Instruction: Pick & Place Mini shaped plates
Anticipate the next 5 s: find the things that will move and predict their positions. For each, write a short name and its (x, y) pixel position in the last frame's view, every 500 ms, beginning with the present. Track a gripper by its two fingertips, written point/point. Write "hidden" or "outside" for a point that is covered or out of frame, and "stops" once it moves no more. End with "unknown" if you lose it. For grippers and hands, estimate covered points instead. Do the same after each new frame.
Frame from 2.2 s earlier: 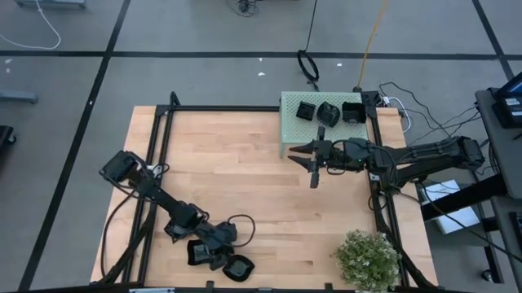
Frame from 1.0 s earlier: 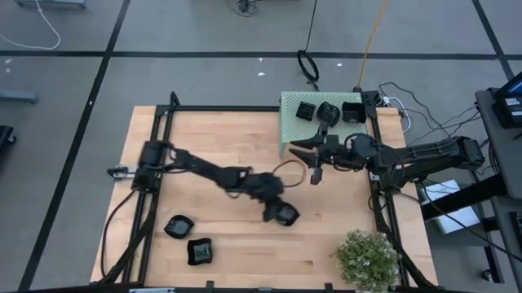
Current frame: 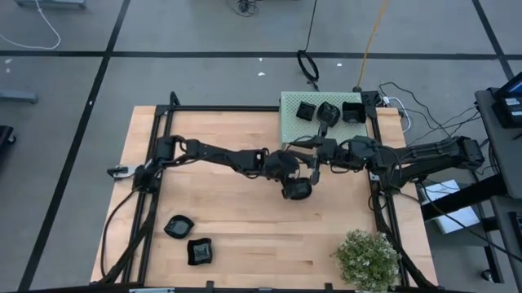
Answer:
black square mini plate: (200, 251) (200, 251) (201, 251) (205, 251) (209, 251) (226, 234) (247, 214) (268, 194) (272, 190) stops
robot's left gripper: (296, 173)/(299, 181) (262, 184)/(264, 194) (210, 216)/(209, 225) (201, 238)/(203, 247) (213, 239)/(213, 243) (256, 206)/(256, 206) (267, 187)/(268, 188) (271, 175)/(272, 177) (249, 196)/(251, 203) (193, 228)/(195, 237) (175, 233)/(181, 240)

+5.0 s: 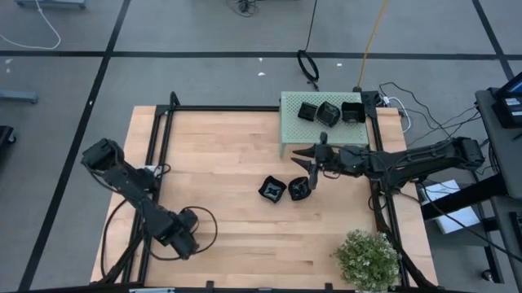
black leaf-shaped mini plate: (184, 221) (181, 216) (189, 217) (214, 215) (250, 203) (281, 190) (295, 195) (291, 208) (293, 212) stops
robot's left gripper: (175, 233)/(180, 240) (174, 225)/(181, 230) (185, 230)/(185, 231) (218, 224)/(219, 225) (259, 204)/(259, 205) (284, 204)/(284, 205) (285, 209)/(285, 210) (286, 220)/(285, 221) stops
robot's right gripper: (291, 158)/(293, 153) (291, 152)/(292, 147) (291, 152)/(292, 148) (291, 152)/(292, 147) (291, 152)/(292, 147) (291, 152)/(293, 147) (292, 145)/(294, 140) stops

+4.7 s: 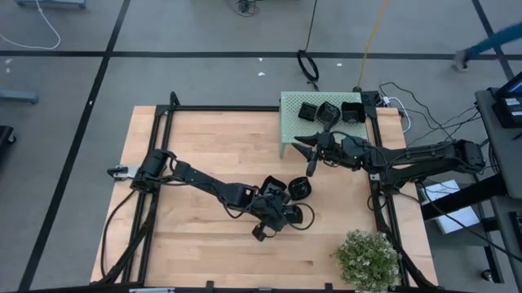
black leaf-shaped mini plate: (299, 189) (299, 189) (299, 189) (299, 189) (299, 189) (299, 189) (299, 189) (300, 193) (305, 182) (311, 158) (319, 135)
black leaf-shaped mini plate: (291, 213) (291, 213) (291, 213) (291, 213) (291, 213) (291, 213) (291, 213) (292, 220) (292, 224) stops
robot's left gripper: (287, 223)/(286, 224) (286, 222)/(285, 224) (290, 213)/(287, 220) (271, 181)/(272, 191) (256, 154)/(260, 163) (254, 148)/(258, 158) (254, 148)/(258, 158) (254, 149)/(258, 158) (254, 149)/(258, 158) (255, 145)/(259, 154) (253, 116)/(260, 124)
robot's right gripper: (292, 142)/(295, 138) (292, 143)/(295, 138) (292, 143)/(295, 139) (296, 156)/(298, 152) (311, 175)/(317, 172) (309, 181)/(315, 178) (304, 187)/(310, 183) (305, 189)/(305, 189) (303, 184)/(303, 184) (309, 158)/(309, 158) (326, 126)/(326, 126)

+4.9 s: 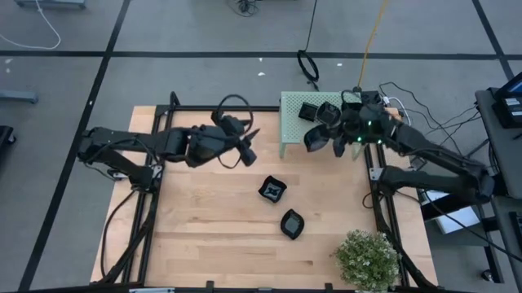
black leaf-shaped mini plate: (316, 138) (327, 122) (338, 107) (338, 109) (335, 113) (333, 115) (332, 115) (332, 118) stops
robot's left gripper: (253, 120)/(259, 129) (249, 100)/(256, 109) (240, 82)/(247, 90) (242, 82)/(248, 89) (242, 82)/(248, 89) (243, 92)/(250, 99) (244, 125)/(250, 130) (250, 140)/(255, 145) (249, 141)/(254, 147) (242, 153)/(246, 160) (240, 164)/(243, 171)
robot's right gripper: (321, 133)/(321, 133) (339, 100)/(339, 100) (344, 100)/(344, 100) (343, 103)/(343, 103) (341, 103)/(343, 101) (338, 92)/(342, 87) (337, 103)/(341, 98) (330, 109)/(333, 104) (322, 113)/(324, 109) (309, 171)/(310, 166) (301, 217)/(303, 211)

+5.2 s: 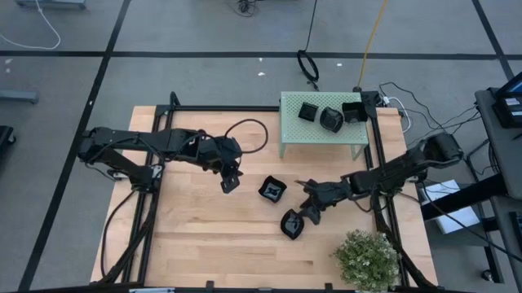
black leaf-shaped mini plate: (292, 224) (292, 224) (295, 207) (298, 190) (301, 173) (316, 144) (331, 116) stops
robot's left gripper: (240, 166)/(243, 173) (240, 170)/(243, 177) (240, 169)/(243, 177) (240, 167)/(243, 175) (240, 156)/(244, 163) (254, 128)/(259, 134) (254, 117)/(259, 124) (253, 112)/(257, 120) (251, 109)/(256, 116) (252, 114)/(258, 119) (253, 138)/(257, 145)
robot's right gripper: (297, 215)/(300, 209) (295, 219)/(297, 214) (298, 221)/(298, 221) (293, 215)/(293, 215) (306, 165)/(306, 165) (332, 118)/(332, 118) (340, 106)/(340, 106) (338, 104)/(338, 104) (336, 104)/(340, 100) (311, 145)/(312, 141) (294, 165)/(295, 160)

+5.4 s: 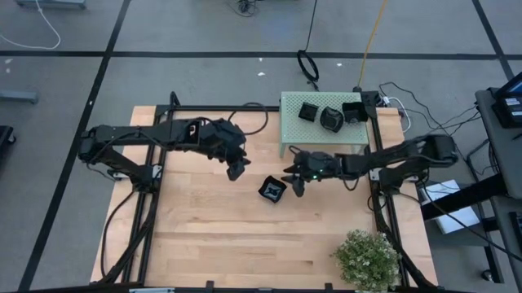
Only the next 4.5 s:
black square mini plate: (272, 190) (272, 190) (277, 189) (305, 156) (333, 122) (346, 108) (350, 107) (352, 108) stops
robot's right gripper: (281, 178)/(283, 172) (278, 183)/(280, 176) (279, 185)/(281, 181) (280, 177)/(280, 177) (327, 123)/(327, 123) (366, 105)/(366, 105) (364, 103)/(364, 103) (362, 105)/(362, 105) (360, 102)/(366, 102) (350, 96)/(355, 93)

